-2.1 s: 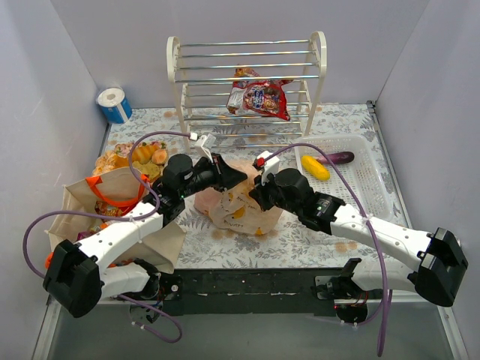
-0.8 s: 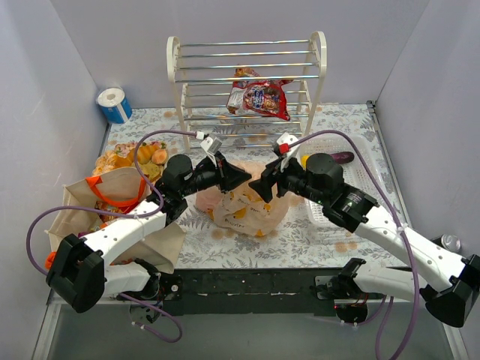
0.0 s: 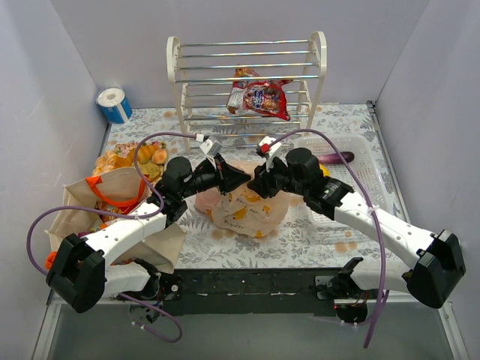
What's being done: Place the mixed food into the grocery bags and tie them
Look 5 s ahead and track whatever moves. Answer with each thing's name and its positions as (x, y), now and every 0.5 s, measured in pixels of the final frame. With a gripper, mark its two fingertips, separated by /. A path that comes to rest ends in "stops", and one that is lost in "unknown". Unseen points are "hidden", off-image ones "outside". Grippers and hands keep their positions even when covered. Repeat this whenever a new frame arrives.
robot's left gripper: (251, 176)/(251, 176) (249, 174)/(250, 174) (250, 171)/(250, 171) (251, 172)/(252, 173) (250, 167)/(251, 167) (248, 170)/(249, 170) (247, 176)/(248, 176) (249, 178)/(249, 178) (248, 177)/(249, 177) (247, 183)/(248, 184) (245, 185)/(246, 185)
robot's right gripper: (248, 184)/(253, 179) (252, 177)/(253, 177) (259, 171)/(259, 171) (267, 169)/(267, 169) (253, 200)/(265, 185) (266, 163)/(268, 159) (258, 185)/(258, 182) (254, 189)/(254, 189) (256, 199)/(256, 199) (248, 204)/(248, 204) (245, 203)/(244, 196)

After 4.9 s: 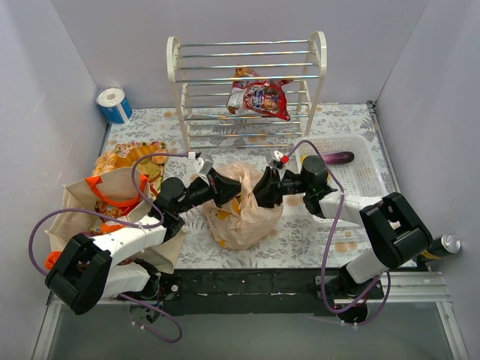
robot's right gripper: (245, 203)/(245, 197) (242, 204)/(241, 189) (240, 203)/(240, 188) (239, 191)/(239, 191) (246, 190)/(246, 190) (248, 197)/(250, 195) (251, 203)/(251, 202) (243, 199)/(243, 198) (239, 200)/(239, 196) (238, 203)/(238, 199) (236, 204)/(236, 197)

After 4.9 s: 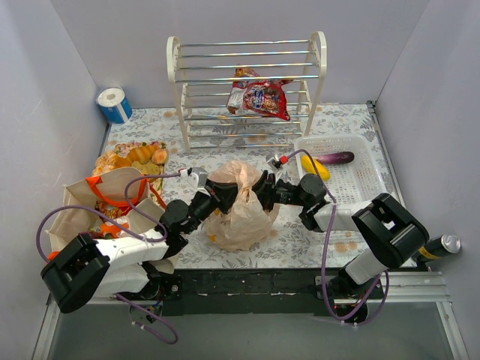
robot's right gripper: (236, 204)/(236, 198) (236, 203)/(237, 193) (237, 198)/(237, 198) (242, 199)/(242, 199) (252, 195)/(252, 195) (262, 194)/(262, 194) (254, 197)/(254, 197) (252, 196)/(252, 196) (254, 188)/(254, 188) (243, 204)/(243, 204) (238, 208)/(238, 205)

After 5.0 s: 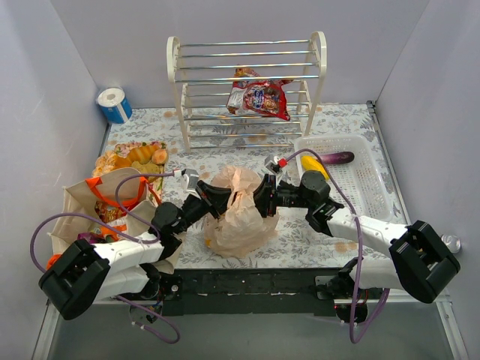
peach plastic grocery bag: (241, 212) (238, 213) (236, 214) (238, 213) (242, 211) (246, 207) (248, 202) (254, 199) (259, 196) (265, 194) (265, 194)
robot's left gripper: (240, 190)/(240, 190) (240, 189)/(241, 190) (240, 189)/(241, 190) (237, 190)/(238, 190) (236, 194)/(237, 194) (231, 190)/(232, 190) (224, 187)/(225, 188) (218, 184)/(219, 185) stops
robot's right gripper: (238, 208)/(238, 205) (235, 214)/(237, 201) (230, 212)/(231, 203) (237, 204)/(237, 204) (251, 202)/(251, 202) (265, 194)/(265, 194) (286, 181)/(286, 181) (300, 172)/(300, 172) (304, 171)/(304, 171) (310, 168)/(310, 168) (311, 171)/(311, 171)

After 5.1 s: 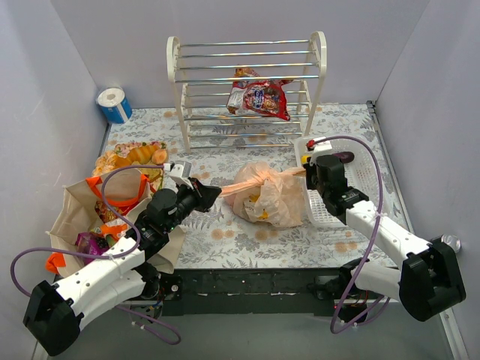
peach plastic grocery bag: (265, 194) (266, 194) (266, 194) (266, 195) (266, 196) (270, 195) (277, 194) (288, 159) (245, 128) (186, 166) (197, 171)
canvas tote with orange handles: (116, 223) (116, 223) (116, 224) (117, 225) (117, 226) (145, 217) (182, 205) (200, 195) stops
robot's left gripper: (218, 187)/(219, 187) (217, 188)/(218, 188) (206, 158)/(230, 162) (160, 155)/(191, 150) (138, 200)/(169, 191) (197, 197)/(199, 197) (230, 171)/(232, 171) (229, 133)/(253, 138) (144, 135)/(177, 131) (106, 144)/(133, 130) (118, 140)/(145, 129)
robot's right gripper: (311, 171)/(311, 171) (312, 173)/(312, 173) (314, 168)/(330, 165) (290, 163)/(310, 152) (276, 174)/(290, 161) (254, 197)/(269, 180) (273, 189)/(273, 189) (295, 142)/(295, 142) (260, 111)/(260, 111) (182, 150)/(182, 150) (217, 169)/(217, 169)

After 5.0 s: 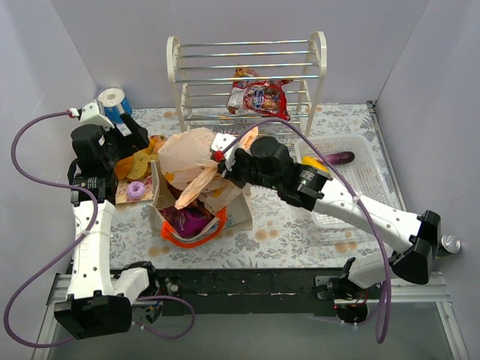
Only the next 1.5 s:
peach plastic grocery bag: (199, 171) (190, 185) stops
robot's left gripper: (119, 140)/(145, 129) (126, 134)/(152, 126) (142, 131)/(169, 126) (144, 125)/(172, 121)
robot's right gripper: (216, 168)/(216, 168) (186, 195)/(186, 195) (190, 210)/(192, 192) (223, 167)/(234, 148)

